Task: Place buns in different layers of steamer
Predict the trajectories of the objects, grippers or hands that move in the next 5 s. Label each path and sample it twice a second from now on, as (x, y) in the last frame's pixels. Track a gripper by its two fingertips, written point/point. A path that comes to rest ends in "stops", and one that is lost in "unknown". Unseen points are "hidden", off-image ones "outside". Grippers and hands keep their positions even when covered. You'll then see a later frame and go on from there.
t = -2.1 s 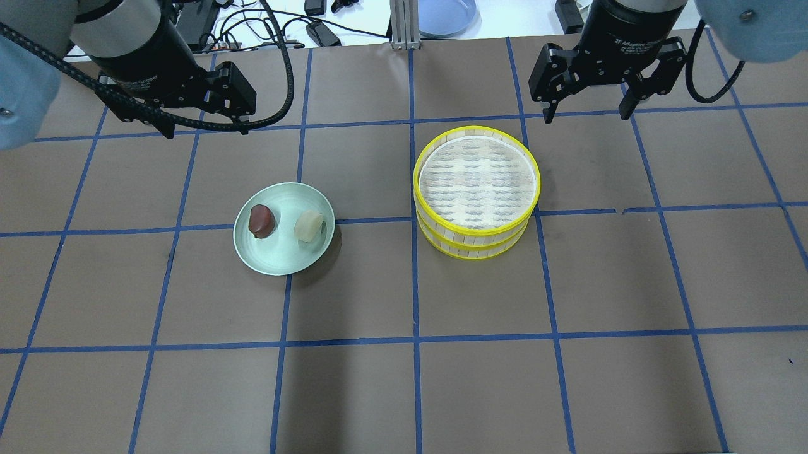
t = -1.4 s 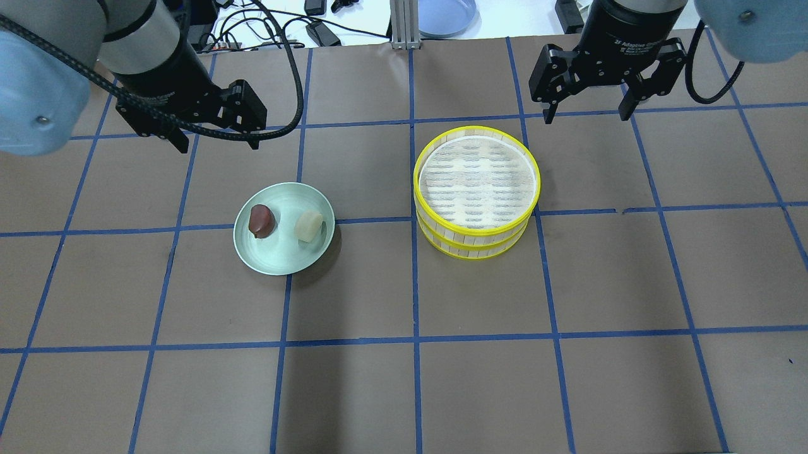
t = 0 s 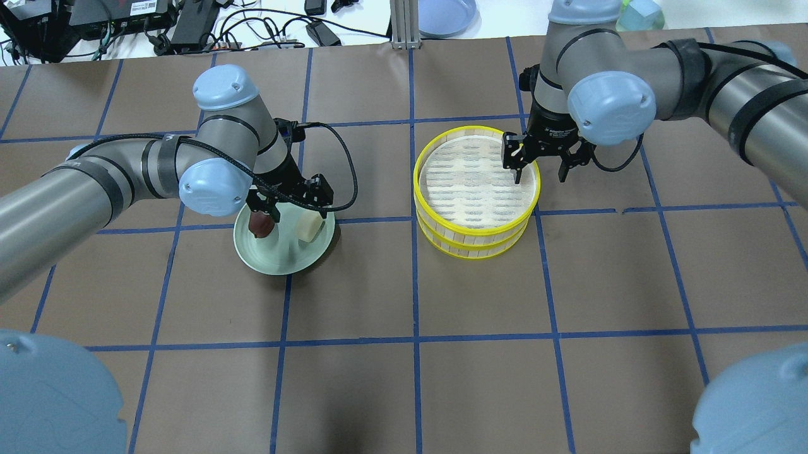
white bun: (309, 227) (307, 227) (306, 225) (300, 204) (314, 180) (352, 173) hidden hidden hidden hidden (436, 216)
yellow-rimmed steamer tray: (477, 185) (477, 185) (477, 186) (482, 181) (512, 167) (568, 160) (602, 170) (607, 173) (603, 174) (594, 174) (544, 178)
robot's left gripper: (279, 222)/(322, 217) (286, 228)/(324, 225) (302, 226)/(309, 226) (299, 201)/(303, 201) (300, 174)/(304, 174) (368, 167)/(372, 167) (445, 188)/(448, 187) (456, 205)/(463, 202) (437, 214)/(475, 198) (428, 211)/(471, 195) (380, 180)/(428, 172)
robot's right gripper: (516, 179)/(562, 178) (529, 184)/(545, 183) (534, 182)/(541, 182) (539, 175)/(544, 174) (572, 157)/(577, 157) (642, 152)/(647, 153) (674, 162)/(679, 162) (674, 165)/(680, 165) (671, 164)/(677, 164) (660, 164)/(666, 164) (611, 167)/(616, 167)

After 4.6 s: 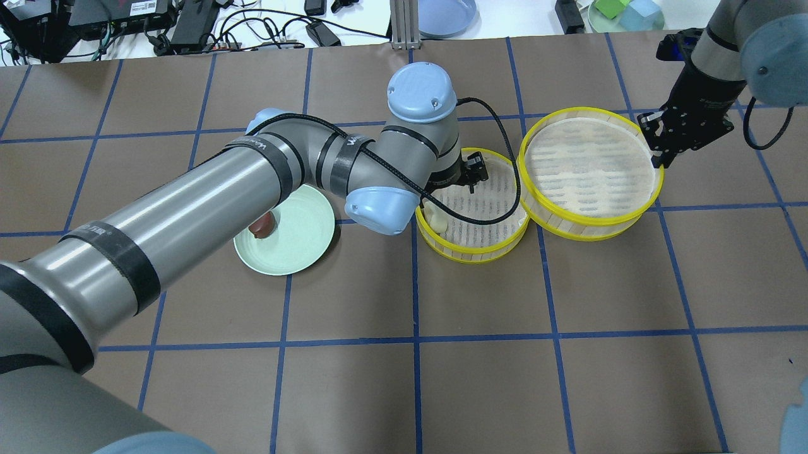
brown bun: (261, 221) (261, 221) (261, 221) (261, 221) (261, 221) (264, 222) (270, 208) (278, 188) (310, 177) (372, 177) (434, 178)
yellow-rimmed steamer tray: (590, 174) (530, 180) (489, 183) (478, 183) stops
robot's left gripper: (422, 204)/(466, 190) (355, 173)/(404, 169) (252, 186)/(300, 187) (235, 205)/(280, 204) (241, 218)/(284, 217) (248, 226)/(284, 225) (262, 229)/(276, 229) (266, 207)/(271, 207) (306, 161)/(311, 161) (398, 157)/(402, 155) (458, 178)/(463, 175)
robot's right gripper: (654, 164)/(660, 164) (592, 170)/(598, 169) (544, 176)/(549, 176) (537, 175)/(542, 175) (537, 178)/(541, 178) (536, 182)/(541, 182) (525, 163)/(565, 162) (544, 128)/(607, 128) (547, 117)/(615, 115) (550, 136)/(617, 135) (551, 141)/(617, 140)

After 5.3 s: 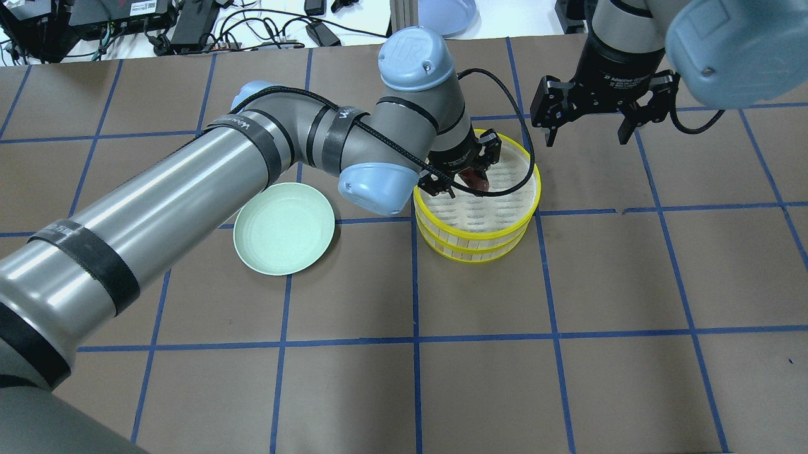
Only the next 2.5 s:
brown bun: (473, 178) (467, 199) (465, 208) stops
robot's left gripper: (452, 192)/(479, 177) (442, 193)/(486, 169) (388, 156)/(438, 145) (298, 131)/(354, 127) (193, 119)/(256, 115) (168, 125)/(234, 119)
robot's right gripper: (551, 142)/(618, 140) (551, 141)/(617, 140) (547, 140)/(612, 139) (545, 135)/(609, 134) (542, 111)/(606, 111) (541, 108)/(607, 107)

